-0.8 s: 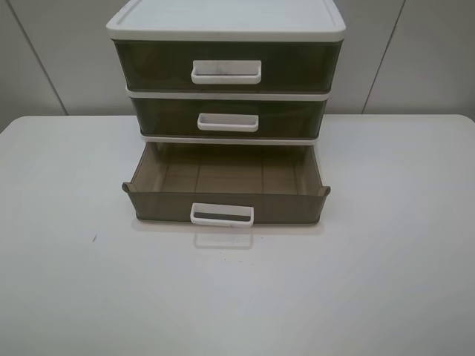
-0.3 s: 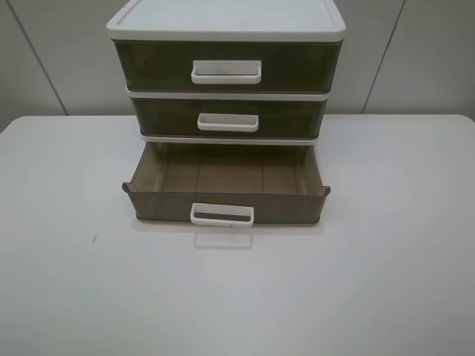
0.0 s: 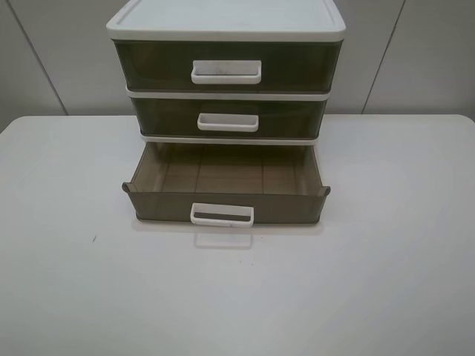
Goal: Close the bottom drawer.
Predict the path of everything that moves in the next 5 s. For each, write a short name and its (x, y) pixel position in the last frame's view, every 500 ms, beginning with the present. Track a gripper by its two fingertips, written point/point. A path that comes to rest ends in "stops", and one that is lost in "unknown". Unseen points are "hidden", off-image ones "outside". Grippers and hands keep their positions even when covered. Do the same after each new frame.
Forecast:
black robot gripper: outside outside outside outside (227, 190)/(228, 184) (201, 217)/(202, 210) (188, 217)/(190, 211) (193, 209)/(196, 204) (204, 200)/(208, 196) (220, 187)/(225, 184) (222, 181)/(227, 179)

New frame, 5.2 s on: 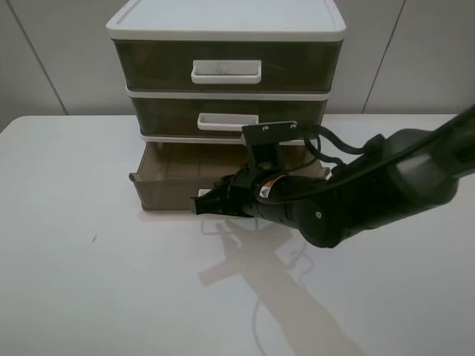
translucent olive drawer with white handle: (230, 177) (230, 173) (230, 169) (229, 163) (229, 157) stops
black robot gripper: (222, 180)/(227, 178) (222, 177)/(228, 175) (225, 173)/(231, 170) (223, 167)/(229, 164) (220, 160)/(226, 158) (227, 167)/(233, 164) (233, 174)/(239, 171) (317, 151)/(320, 144) outside outside outside

